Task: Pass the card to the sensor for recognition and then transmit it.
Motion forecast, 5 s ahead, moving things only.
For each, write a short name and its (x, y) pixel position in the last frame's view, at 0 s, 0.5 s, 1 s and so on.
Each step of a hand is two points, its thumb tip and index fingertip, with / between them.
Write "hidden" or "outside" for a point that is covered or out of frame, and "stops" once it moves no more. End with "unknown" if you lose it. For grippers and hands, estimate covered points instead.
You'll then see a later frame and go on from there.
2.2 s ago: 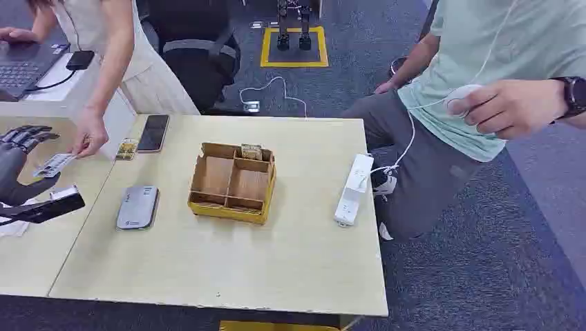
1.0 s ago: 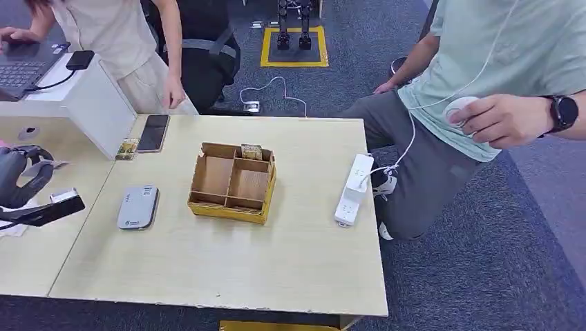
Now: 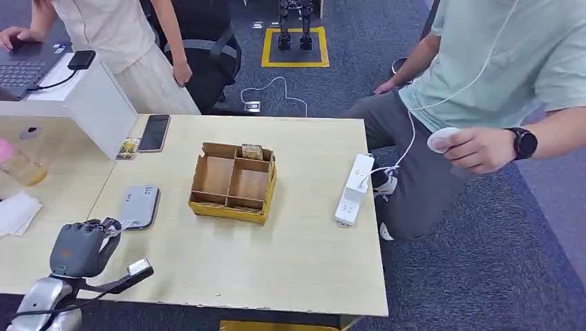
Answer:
white card: (116, 226) (116, 221) (121, 217) (130, 215) (134, 210) (134, 206) (134, 203) (135, 203) (136, 204) (127, 184) (116, 159)
round white device: (445, 141) (431, 147) (418, 152) (407, 155) (400, 160) (396, 167) (398, 171) (400, 172) (401, 156) (402, 129) (404, 102)
robot hand: (117, 232)/(119, 225) (119, 226)/(120, 218) (128, 223)/(129, 215) (138, 222)/(139, 214) (141, 217)/(141, 209) (142, 214)/(141, 205) (140, 212)/(140, 203) (141, 213)/(140, 204) (141, 214)/(141, 205) (132, 191)/(131, 183) (120, 161)/(119, 155)
woman's right hand (as seen in image): (176, 81)/(180, 86) (175, 81)/(180, 87) (174, 80)/(179, 86) (174, 78)/(178, 83) (173, 77)/(178, 82) (173, 77)/(178, 82) (174, 78)/(178, 84) (175, 82)/(180, 88) (176, 85)/(180, 91) (151, 104)/(164, 115) (120, 127)/(142, 144)
woman's left hand (as seen in image): (18, 38)/(11, 48) (19, 37)/(12, 48) (20, 36)/(14, 47) (21, 35)/(17, 46) (21, 36)/(17, 46) (21, 36)/(17, 46) (22, 36)/(18, 46) (26, 37)/(23, 47) (27, 38)/(22, 48) (25, 37)/(20, 48) (23, 37)/(18, 47)
man's right hand with watch (as seen in image): (451, 135)/(434, 146) (439, 141)/(422, 153) (426, 146)/(410, 158) (414, 148)/(399, 161) (408, 152)/(393, 166) (403, 158)/(390, 172) (404, 162)/(391, 177) (406, 163)/(392, 178) (409, 147)/(391, 161) (410, 121)/(393, 135) (412, 94)/(395, 108)

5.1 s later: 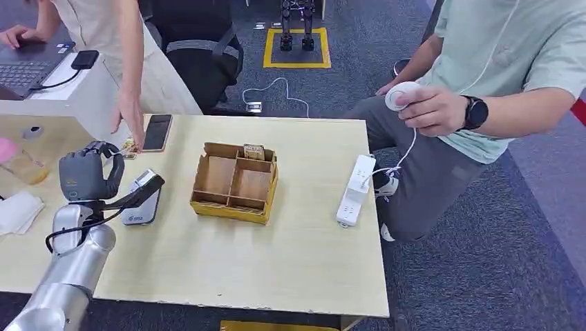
white card: (114, 154) (120, 135) (162, 119) stops
round white device: (404, 96) (407, 80) (455, 49) (492, 48) (492, 53) (480, 53) (462, 48) (448, 52) (438, 61) (433, 71) (429, 81)
robot hand: (118, 155)/(116, 149) (116, 140)/(114, 134) (137, 170)/(131, 107) (76, 165)/(76, 95) (86, 218)/(107, 157) (109, 247)/(136, 191) (158, 240)/(177, 185) (201, 228)/(213, 176) (217, 224)/(229, 174) (211, 222)/(225, 174) (205, 221)/(221, 174)
woman's right hand (as seen in image): (114, 132)/(138, 150) (126, 124)/(127, 131) (168, 108)/(173, 113) (164, 111)/(169, 113) (167, 112)/(173, 115) (160, 77)/(165, 84) outside outside outside outside outside
man's right hand with watch (as seen in image): (412, 89)/(396, 102) (414, 74)/(394, 83) (455, 40)/(433, 56) (494, 35)/(474, 55) (495, 41)/(475, 60) (483, 42)/(464, 59) (466, 37)/(447, 52) (452, 40)/(433, 55) (442, 49)/(425, 65) (438, 60)/(422, 76) (434, 70)/(419, 87)

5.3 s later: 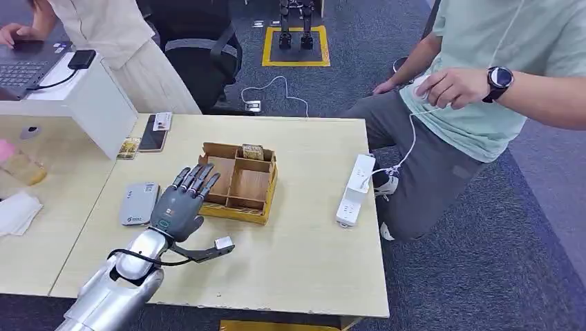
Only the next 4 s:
small yellow packet: (210, 205) (210, 205) (210, 205) (201, 183) (187, 148) (173, 112) (173, 100) (176, 93) (180, 86)
round white device: (426, 87) (426, 87) (430, 84) (428, 73) (421, 59) (414, 44) (416, 48) (421, 57) (425, 65)
robot hand: (201, 219)/(219, 175) (203, 210)/(211, 190) (203, 207)/(208, 197) (193, 184)/(197, 174) (177, 146)/(180, 136) (160, 108)/(163, 99) (157, 105)/(158, 83) (157, 110)/(157, 72) (157, 116)/(156, 62)
woman's right hand (as seen in image): outside outside outside outside outside (180, 106)/(194, 125) (181, 101)/(193, 117) (183, 95)/(192, 107) (184, 89)/(191, 97)
man's right hand with watch (as seen in image): (431, 77)/(418, 93) (432, 76)/(418, 93) (437, 73)/(423, 90) (436, 61)/(422, 78) (430, 45)/(415, 63) (423, 29)/(409, 47) (426, 32)/(411, 50) (431, 39)/(415, 59) (437, 47)/(419, 67)

